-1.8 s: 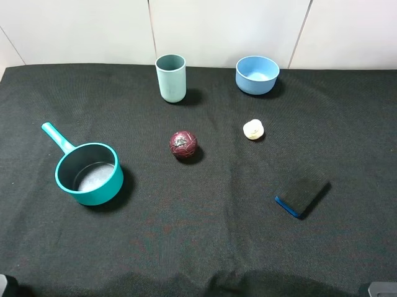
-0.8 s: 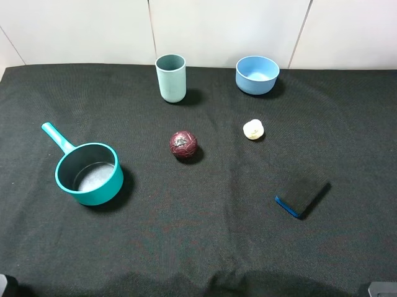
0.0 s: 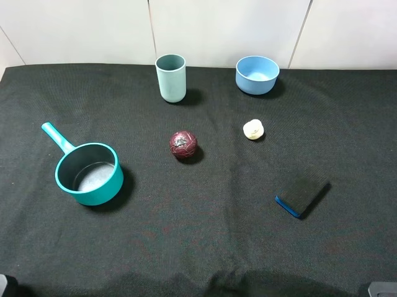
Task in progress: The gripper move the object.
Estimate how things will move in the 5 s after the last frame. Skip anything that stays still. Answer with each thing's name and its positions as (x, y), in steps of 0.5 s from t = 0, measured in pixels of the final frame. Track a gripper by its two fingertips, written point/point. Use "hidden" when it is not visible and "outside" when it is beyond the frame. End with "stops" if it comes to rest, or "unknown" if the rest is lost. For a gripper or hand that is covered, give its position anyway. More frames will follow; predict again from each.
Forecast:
black robot gripper: outside (354, 79)/(396, 34) (310, 76)/(353, 31) (251, 74)/(294, 30) (192, 92)/(235, 49) (136, 118)/(178, 78) (105, 134)/(150, 102) (99, 144)/(143, 117) (101, 154)/(142, 126) (102, 162)/(140, 135) (104, 169)/(141, 142)

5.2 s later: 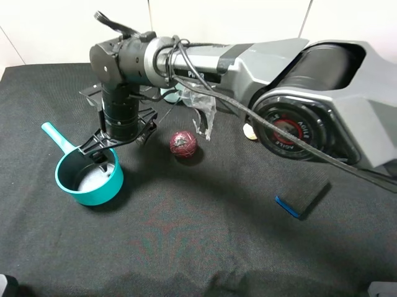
teal saucepan with handle: (86, 170) (89, 168) (92, 167) (93, 165) (93, 161) (88, 151) (77, 132) (81, 111) (112, 98) (156, 92) (201, 88)
black robot gripper: (105, 172)/(141, 145) (112, 170)/(135, 152) (119, 167)/(129, 159) (122, 164)/(126, 159) (122, 160)/(126, 155) (119, 151)/(124, 146) (110, 133)/(116, 127) (116, 114)/(122, 108) (144, 101)/(150, 96) (183, 97)/(189, 92) (223, 93)/(229, 89)

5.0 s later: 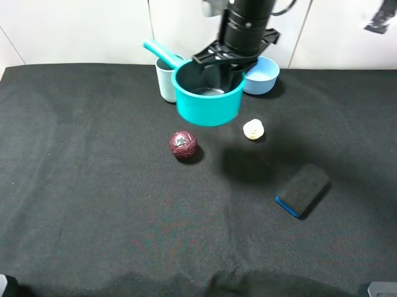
teal saucepan with handle: (204, 88) (243, 91) (267, 97) (285, 98) (296, 93) (304, 89) (306, 88) (305, 108) (301, 115) (300, 117) (300, 119)
black robot gripper: (226, 92)/(233, 88) (261, 96)/(267, 94) (282, 103)/(288, 101) (299, 105)/(305, 104) (310, 100)/(317, 100) (319, 97)/(325, 97) (322, 97)/(328, 99) (320, 117)/(326, 120) (317, 124)/(322, 127) (315, 125)/(321, 129) (307, 125)/(328, 131)

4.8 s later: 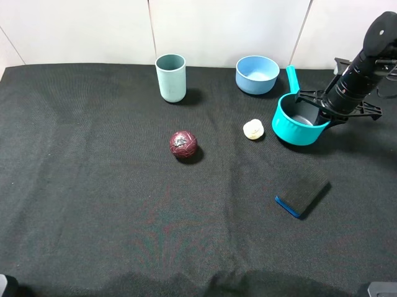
black robot gripper: (315, 125)/(321, 129) (296, 126)/(338, 134) (300, 123)/(344, 131) (297, 116)/(343, 122) (285, 113)/(332, 117) (285, 108)/(335, 108) (320, 92)/(366, 90) (362, 73)/(394, 70) outside outside outside

